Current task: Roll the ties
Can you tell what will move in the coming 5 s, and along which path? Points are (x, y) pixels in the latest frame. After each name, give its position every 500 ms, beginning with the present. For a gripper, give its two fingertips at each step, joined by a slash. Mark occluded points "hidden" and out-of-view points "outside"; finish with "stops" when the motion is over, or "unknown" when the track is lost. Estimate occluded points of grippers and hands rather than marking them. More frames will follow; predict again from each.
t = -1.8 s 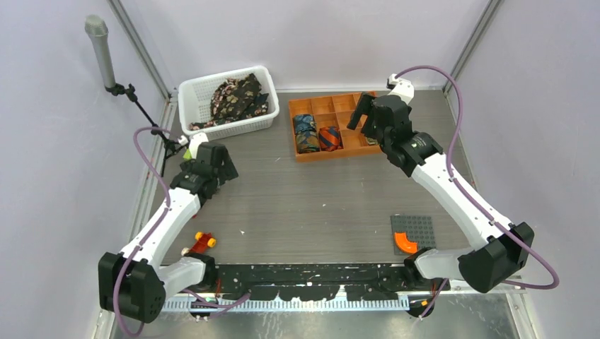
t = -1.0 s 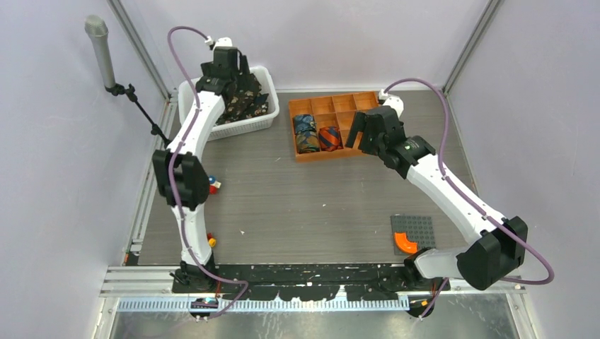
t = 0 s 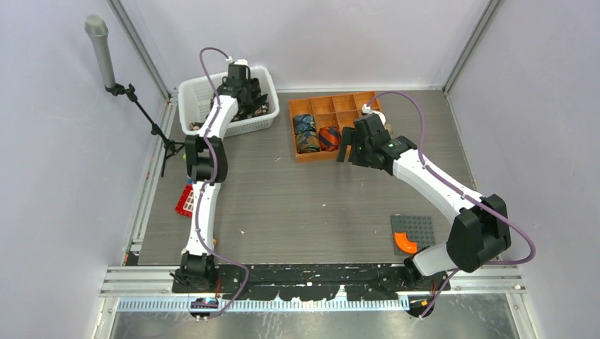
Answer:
dark floral tie: (246, 98) (240, 78) (238, 57) (244, 81) (246, 148) (269, 201) (291, 223) (300, 224) stops
robot's left gripper: (242, 100)/(246, 100) (234, 71)/(238, 71) (238, 52)/(240, 51) (241, 55)/(244, 55) (239, 134)/(243, 134) (280, 201)/(283, 201) (310, 206)/(323, 209) (288, 185)/(316, 191) (226, 192)/(255, 199) (209, 200)/(238, 204) (189, 202)/(218, 200)
robot's right gripper: (339, 157)/(363, 161) (339, 154)/(362, 160) (342, 151)/(365, 157) (352, 146)/(376, 152) (356, 148)/(379, 154) (367, 161)/(391, 171) (379, 166)/(404, 177) (361, 176)/(384, 179) (305, 219)/(324, 205) (282, 262)/(288, 236) (272, 261)/(275, 236)

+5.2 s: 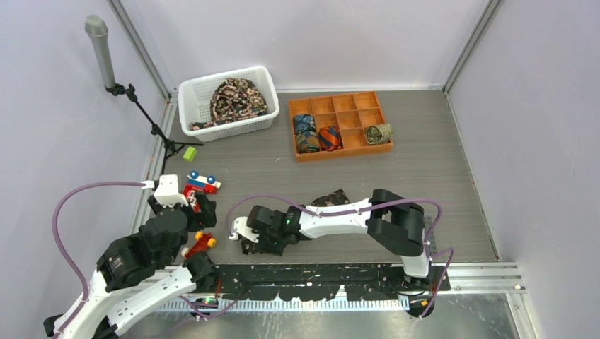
dark floral tie: (297, 225) (300, 221) (300, 212) (301, 213) (303, 214) (307, 217) (312, 218) (315, 206) (324, 198) (337, 196) (337, 196)
robot's left gripper: (187, 202)/(215, 200) (186, 203)/(215, 201) (188, 202)/(216, 200) (190, 203)/(218, 200) (225, 219)/(250, 215) (247, 217)/(266, 211) (267, 217)/(269, 216) (243, 205)/(244, 205) (228, 209)/(229, 208) (227, 211)/(244, 205) (234, 210)/(251, 207)
robot's right gripper: (270, 250)/(271, 239) (274, 236)/(274, 235) (276, 226)/(277, 220) (282, 219)/(283, 215) (292, 202)/(292, 202) (315, 173)/(315, 172) (341, 164)/(341, 164) (389, 142)/(389, 142) (429, 147)/(429, 147) (426, 159)/(444, 173) (399, 144)/(418, 152)

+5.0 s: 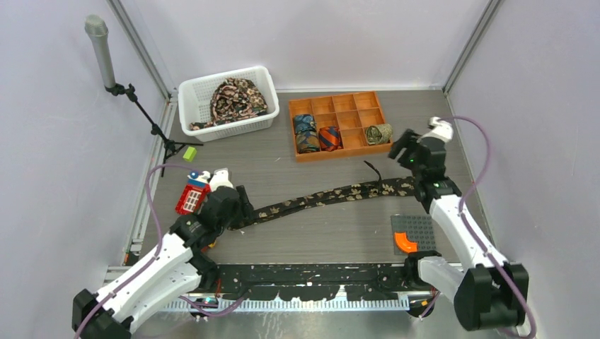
dark floral tie: (337, 196) (337, 196) (337, 196) (338, 193) (344, 193) (347, 193) (347, 193) (349, 193) (351, 189) stops
robot's left gripper: (235, 210)/(251, 207) (253, 203)/(263, 203) (254, 207)/(263, 206) (256, 207)/(263, 207) (257, 207)/(265, 206) (253, 207)/(262, 206) (243, 208)/(253, 207) (246, 214)/(255, 212) (245, 218)/(254, 217) (242, 210)/(255, 207) (240, 211)/(249, 207)
robot's right gripper: (393, 145)/(412, 153) (358, 170)/(378, 169) (370, 167)/(379, 165) (398, 152)/(398, 152) (420, 165)/(420, 165) (435, 162)/(448, 178) (405, 164)/(412, 173) (381, 179)/(387, 186) (388, 174)/(392, 181) (388, 170)/(399, 183) (366, 171)/(381, 180)

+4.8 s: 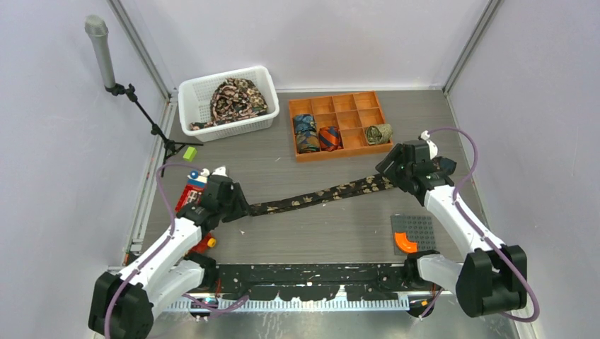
robot's left gripper: (239, 212)/(250, 208) (244, 211)/(250, 207) (246, 214)/(251, 210) (250, 212)/(251, 211) (250, 210)/(251, 209) (249, 210)/(250, 210) (249, 209)/(249, 209) (249, 210)/(249, 209) (250, 210)/(251, 209) (251, 205)/(252, 205) (252, 202)/(253, 201)
robot's right gripper: (378, 167)/(393, 179) (347, 179)/(363, 185) (341, 184)/(357, 189) (339, 186)/(355, 190) (326, 187)/(342, 189) (284, 195)/(299, 193) (265, 201)/(273, 200) (265, 205)/(268, 205) (262, 208)/(265, 208) (258, 210)/(261, 209) (254, 210)/(256, 209)

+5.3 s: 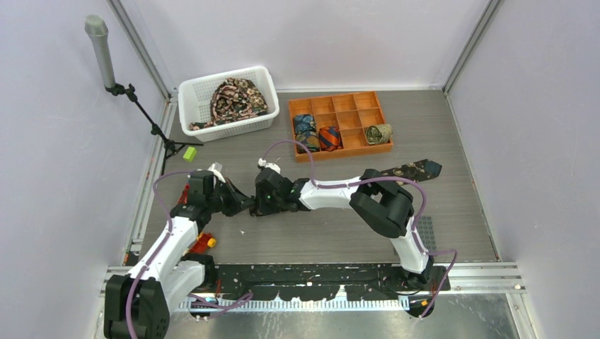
robot's left gripper: (254, 202)/(254, 202) (261, 204)/(261, 204) (266, 206)/(267, 205) (269, 204)/(269, 204) (273, 206)/(274, 206) (279, 207)/(280, 207) (282, 205)/(282, 205) (280, 205)/(284, 203) (278, 204)/(284, 201) (280, 202)/(282, 201) (273, 200)/(273, 200)
robot's right gripper: (254, 212)/(256, 212) (259, 212)/(261, 212) (270, 208)/(272, 207) (286, 200)/(288, 200) (286, 205)/(288, 205) (285, 205)/(286, 205) (286, 206)/(288, 206) (285, 208)/(291, 207) (288, 204)/(294, 204) (286, 198)/(292, 198) (279, 197)/(285, 197)

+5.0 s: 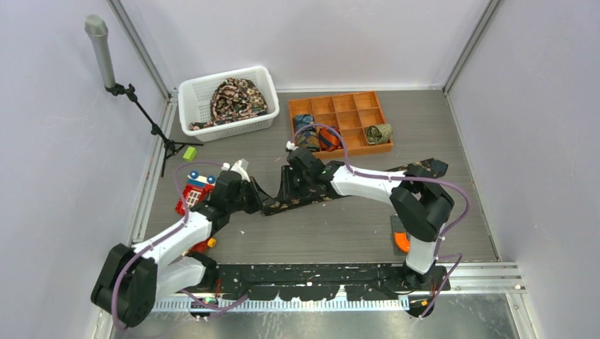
robot's left gripper: (274, 201)/(274, 201) (261, 206)/(261, 206) (265, 208)/(266, 208) (266, 207)/(267, 207) (266, 209)/(267, 209) (253, 211)/(265, 207) (253, 221)/(263, 215) (257, 217)/(263, 213) (259, 212)/(265, 208) (262, 209)/(264, 208) (263, 208)/(263, 207)
robot's right gripper: (279, 198)/(285, 197) (270, 196)/(272, 196) (272, 202)/(273, 202) (274, 204)/(274, 204) stops

